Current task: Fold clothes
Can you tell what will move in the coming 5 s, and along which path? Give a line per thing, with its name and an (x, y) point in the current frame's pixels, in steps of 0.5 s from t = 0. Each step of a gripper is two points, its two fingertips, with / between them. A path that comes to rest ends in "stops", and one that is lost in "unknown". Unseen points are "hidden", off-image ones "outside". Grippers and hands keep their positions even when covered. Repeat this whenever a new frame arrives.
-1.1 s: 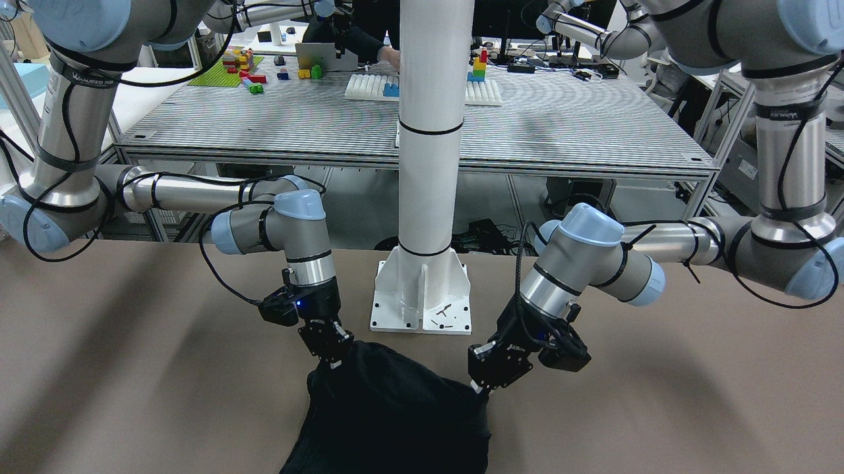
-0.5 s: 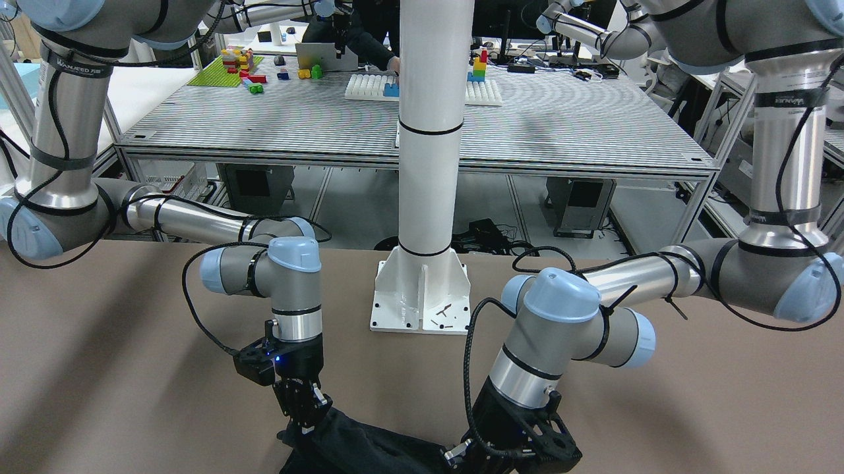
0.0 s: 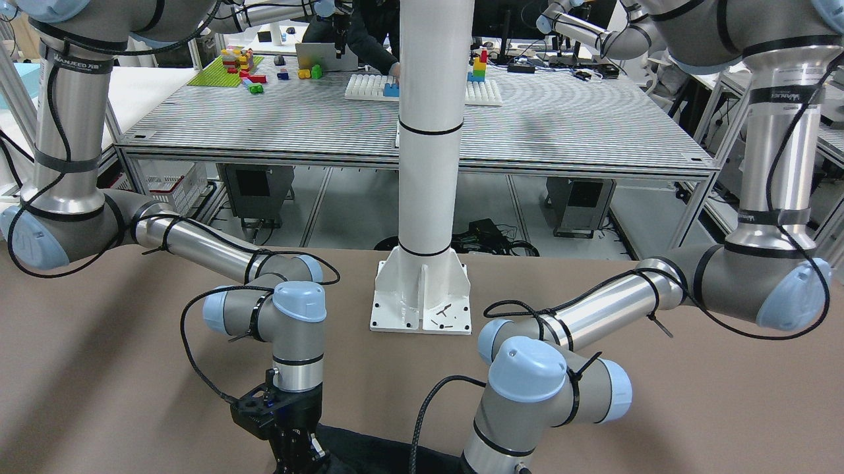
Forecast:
left gripper: outside outside (342, 473)/(318, 471) (351, 467)/(334, 464) outside outside outside outside outside outside outside

